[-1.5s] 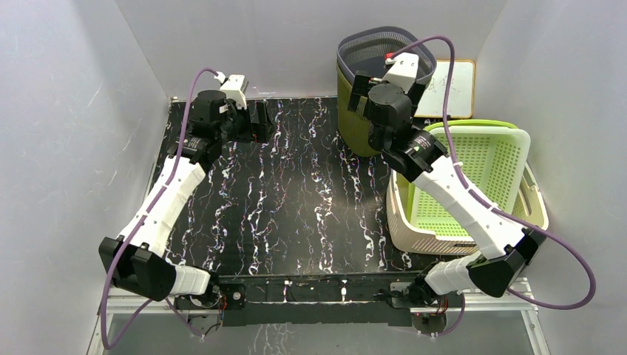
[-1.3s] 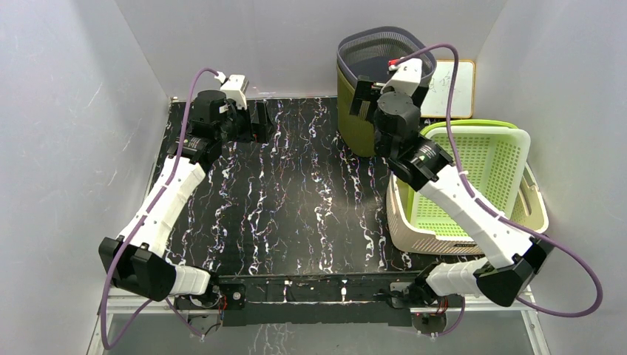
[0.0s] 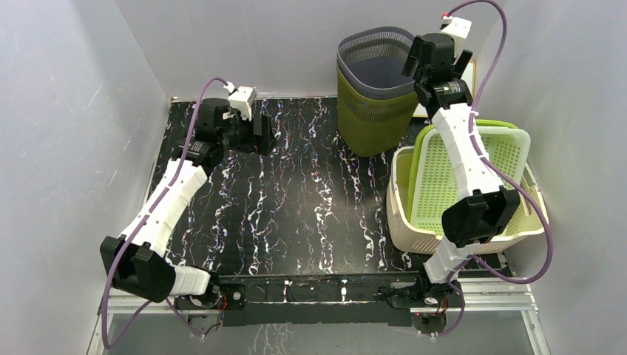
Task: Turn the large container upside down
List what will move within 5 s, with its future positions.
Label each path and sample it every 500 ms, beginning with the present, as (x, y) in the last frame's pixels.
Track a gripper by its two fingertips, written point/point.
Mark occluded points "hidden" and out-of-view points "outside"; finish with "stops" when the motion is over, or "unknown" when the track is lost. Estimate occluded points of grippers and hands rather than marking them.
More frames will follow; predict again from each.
gray slatted bin: (378, 86) (374, 92) (370, 98) (367, 102) (363, 104) (359, 105) (376, 67) (371, 66) (354, 101) (334, 150) (321, 175)
olive green slatted bin: (375, 100) (372, 106) (368, 113) (365, 117) (361, 119) (355, 125) (366, 118) (370, 114) stops
robot's left gripper: (250, 137)/(277, 142) (251, 137)/(277, 144) (251, 141)/(277, 147) (249, 144)/(276, 151) (246, 144)/(273, 151) (245, 145)/(272, 153) (244, 146)/(272, 153) (232, 140)/(262, 146) (175, 97)/(216, 94) (188, 92)/(227, 91) (199, 100)/(237, 100)
robot's right gripper: (418, 65)/(447, 74) (418, 70)/(434, 76) (421, 73)/(424, 74) (423, 66)/(426, 67) (426, 56)/(430, 58) (408, 76)/(411, 78) (443, 32)/(446, 35) outside (430, 17)/(432, 17) (387, 94)/(389, 95) (343, 136)/(346, 136)

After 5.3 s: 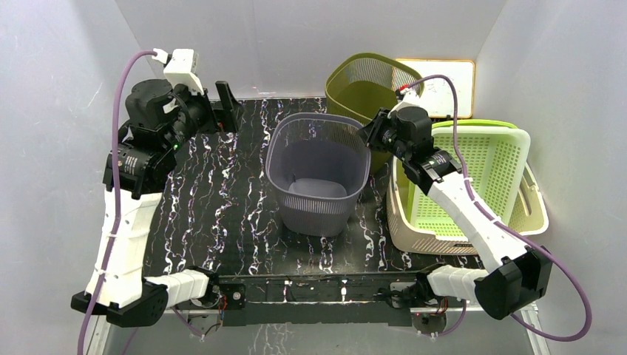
gray slatted bin: (317, 176) (317, 173) (317, 172) (318, 171) (319, 170) (319, 170) (316, 169) (310, 162) (301, 173) (309, 183) (309, 178)
robot's left gripper: (208, 105)/(244, 107) (243, 113)/(270, 120) (325, 152)/(348, 171) (335, 153)/(358, 175) (337, 141)/(364, 165) (348, 151)/(371, 173) (346, 161)/(366, 179) (343, 169)/(344, 170) (317, 167)/(319, 168) (318, 173)/(320, 174) (307, 151)/(308, 151)
robot's right gripper: (360, 131)/(363, 131) (358, 113)/(377, 116) (374, 89)/(406, 98) (400, 93)/(431, 105) (399, 93)/(430, 104) (401, 94)/(431, 106) (404, 98)/(435, 110) stops

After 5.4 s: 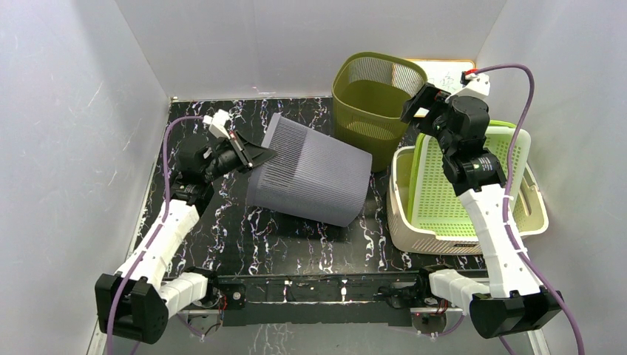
gray slatted bin: (308, 172) (297, 176) (294, 170) (305, 167) (297, 161) (278, 154) (264, 162) (257, 168) (252, 169) (247, 173) (247, 173)
robot's left gripper: (275, 154)/(276, 153) (259, 159)/(258, 158) (248, 151)/(247, 150) (264, 141)/(263, 140) (256, 155)/(255, 153) (232, 162)/(231, 160) (236, 183)/(225, 164) (231, 182)/(223, 163) (212, 190)/(219, 169) (161, 153)/(181, 132) (188, 91)/(210, 88)
robot's right gripper: (406, 102)/(437, 113) (404, 104)/(435, 115) (404, 103)/(435, 115) (402, 102)/(433, 113) (402, 102)/(433, 113) (401, 103)/(432, 114) (399, 102)/(430, 113) (397, 103)/(427, 113) (395, 103)/(425, 112) (393, 104)/(422, 112) (387, 106)/(416, 113)

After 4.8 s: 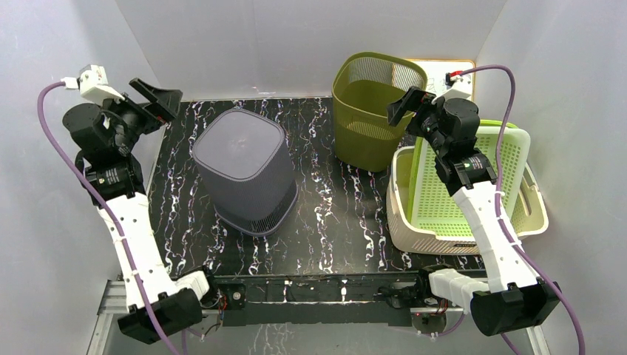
gray slatted bin: (247, 173) (247, 173) (247, 173) (232, 163) (214, 152) (195, 140) (181, 129) (171, 122) stops
robot's left gripper: (154, 104)/(179, 91) (241, 93)/(263, 95) (302, 134)/(328, 146) (297, 192)/(320, 209) (261, 192)/(290, 204) (231, 151)/(260, 154) (217, 118)/(243, 118) (236, 118)/(261, 118) (305, 98)/(329, 101) (319, 105)/(342, 102) (323, 101)/(345, 96)
robot's right gripper: (389, 105)/(419, 113) (386, 106)/(415, 114) (386, 106)/(416, 114) (381, 112)/(410, 119) (380, 114)/(409, 122) (381, 114)/(411, 121) (383, 115)/(413, 122) (385, 117)/(416, 123) (391, 106)/(423, 113) (392, 101)/(425, 108) (393, 101)/(426, 107)

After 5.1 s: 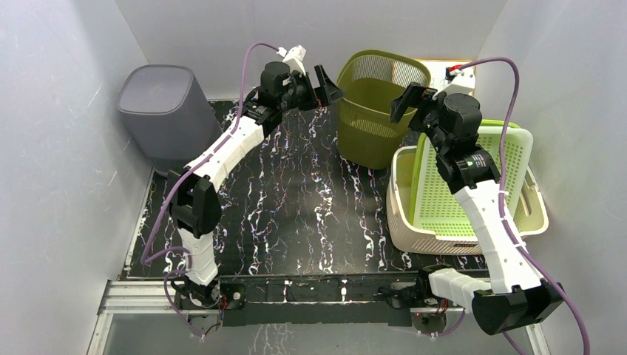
olive green slatted bin: (378, 110) (378, 110) (372, 111) (361, 121) (349, 131) (332, 143) (316, 156) (317, 152) (319, 155) (325, 160) (324, 158)
robot's left gripper: (324, 99)/(345, 94) (331, 96)/(350, 89) (319, 103)/(337, 101) (298, 122)/(313, 122) (302, 134)/(304, 134) (270, 150)/(273, 149) (255, 181)/(268, 177) (245, 186)/(261, 180) (258, 162)/(269, 154) (281, 147)/(290, 140) (273, 152)/(283, 145)

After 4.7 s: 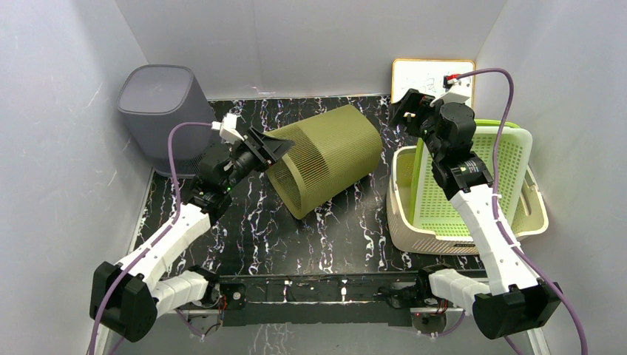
olive green slatted bin: (324, 159) (324, 158) (325, 158) (326, 152) (326, 137) (331, 115) (344, 107) (332, 108) (315, 113) (308, 118) (308, 118)
robot's left gripper: (283, 147)/(291, 141) (270, 153)/(281, 146) (281, 157)/(292, 149) (301, 161)/(302, 160) (306, 146)/(307, 145) (306, 115)/(306, 114) (319, 109)/(319, 108) (291, 132)/(290, 131) (279, 170)/(277, 160) (281, 180)/(280, 171) (273, 164)/(281, 160)
robot's right gripper: (392, 105)/(423, 112) (392, 104)/(423, 111) (391, 103)/(423, 110) (391, 102)/(423, 109) (394, 101)/(426, 108) (403, 100)/(436, 110) (402, 99)/(435, 108) (401, 98)/(434, 107) (401, 98)/(433, 107) (396, 99)/(428, 106) (373, 102)/(404, 106)

